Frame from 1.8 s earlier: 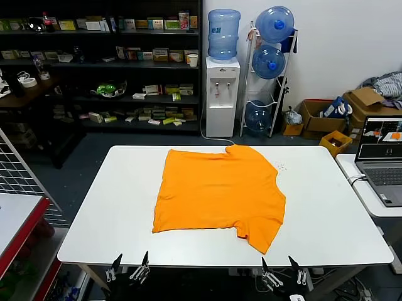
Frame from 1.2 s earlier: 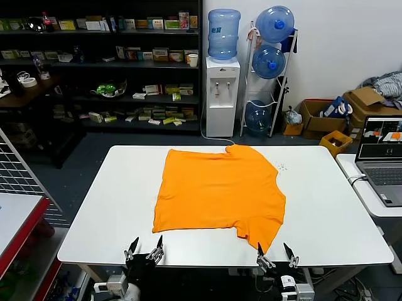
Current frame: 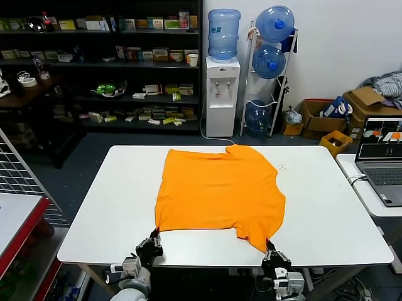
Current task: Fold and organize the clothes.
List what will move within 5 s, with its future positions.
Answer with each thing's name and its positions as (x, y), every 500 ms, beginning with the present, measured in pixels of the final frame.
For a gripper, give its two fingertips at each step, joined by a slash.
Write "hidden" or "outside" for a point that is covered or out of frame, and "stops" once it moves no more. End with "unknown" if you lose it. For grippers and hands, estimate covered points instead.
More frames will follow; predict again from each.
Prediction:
orange T-shirt: (221, 193) (222, 202) (223, 209) (222, 204) (223, 202) (223, 202) (223, 202) (223, 203) (222, 205) (221, 218) (221, 221)
robot's left gripper: (155, 226)/(159, 226) (153, 231)/(154, 231) (145, 244)/(146, 244) (148, 222)/(150, 222) (153, 210)/(158, 210) (144, 217)/(163, 217) (138, 230)/(161, 229) (145, 228)/(161, 227) (151, 228)/(154, 228) (143, 242)/(145, 242) (132, 240)/(144, 240)
robot's right gripper: (270, 240)/(267, 240) (279, 249)/(277, 249) (292, 258)/(289, 258) (286, 218)/(284, 218) (279, 203)/(270, 203) (293, 216)/(270, 217) (295, 233)/(272, 232) (290, 235)/(280, 234) (292, 239)/(290, 239) (298, 261)/(296, 261) (313, 246)/(299, 247)

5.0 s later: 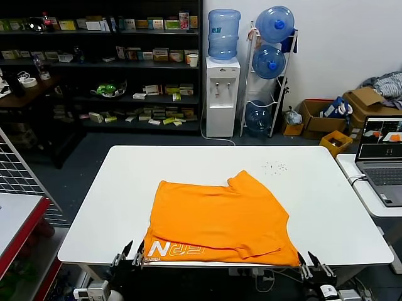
orange T-shirt: (221, 221) (221, 221) (221, 221) (221, 221) (221, 221) (221, 221) (221, 223) (220, 228) (220, 232) (220, 235) (220, 236)
robot's left gripper: (133, 242)/(145, 242) (132, 199)/(155, 197) (150, 183)/(169, 182) (154, 180)/(172, 180) (161, 180)/(171, 181) (164, 181)/(165, 181) (162, 180)/(163, 180) (161, 189)/(163, 189) (161, 201)/(163, 202) (157, 209)/(160, 209) (145, 219)/(163, 221)
robot's right gripper: (312, 249)/(299, 250) (297, 193)/(274, 194) (267, 175)/(247, 175) (259, 177)/(242, 177) (251, 178)/(246, 178) (250, 174)/(248, 174) (259, 179)/(257, 179) (268, 191)/(266, 191) (274, 203)/(272, 203) (279, 214)/(274, 214) (293, 218)/(273, 219)

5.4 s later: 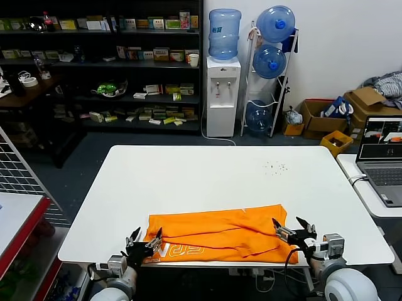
orange T-shirt: (220, 236) (219, 236) (216, 234) (176, 230) (165, 228) stops
robot's left gripper: (139, 226)/(162, 227) (147, 229)/(157, 229) (150, 223)/(152, 223) (116, 211)/(118, 211) (70, 198)/(72, 198) (124, 204)/(126, 204) (166, 208)/(168, 208) (175, 208)/(182, 206) (153, 209)/(173, 204) (120, 217)/(142, 215) (119, 217)/(137, 216)
robot's right gripper: (298, 219)/(274, 220) (299, 220)/(275, 221) (300, 217)/(276, 218) (297, 213)/(273, 213) (293, 212)/(269, 211) (291, 216)/(268, 215) (288, 216)/(264, 215) (287, 217)/(264, 216) (286, 217)/(262, 215) stops

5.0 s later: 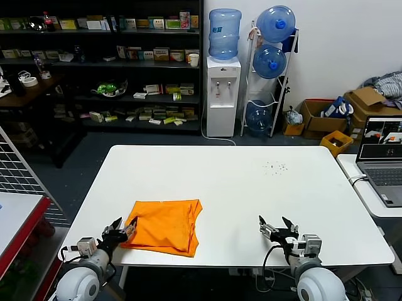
orange T-shirt: (162, 227) (156, 224) (150, 221) (143, 218) (143, 216) (144, 215) (155, 214) (202, 213) (216, 214) stops
robot's left gripper: (119, 217)/(137, 216) (130, 218)/(135, 217) (132, 211)/(134, 211) (120, 194)/(122, 194) (84, 184)/(85, 185) (87, 184)/(89, 184) (187, 201)/(189, 200) (236, 201)/(237, 200) (245, 196)/(254, 195) (179, 206)/(200, 205) (141, 224)/(167, 226)
robot's right gripper: (284, 219)/(260, 217) (285, 219)/(261, 218) (286, 218)/(263, 217) (287, 216)/(263, 215) (288, 216)/(264, 214) (290, 218)/(266, 216) (294, 222)/(270, 219) (295, 222)/(271, 219) (308, 213)/(282, 213) (298, 205)/(273, 209) (302, 222)/(277, 226)

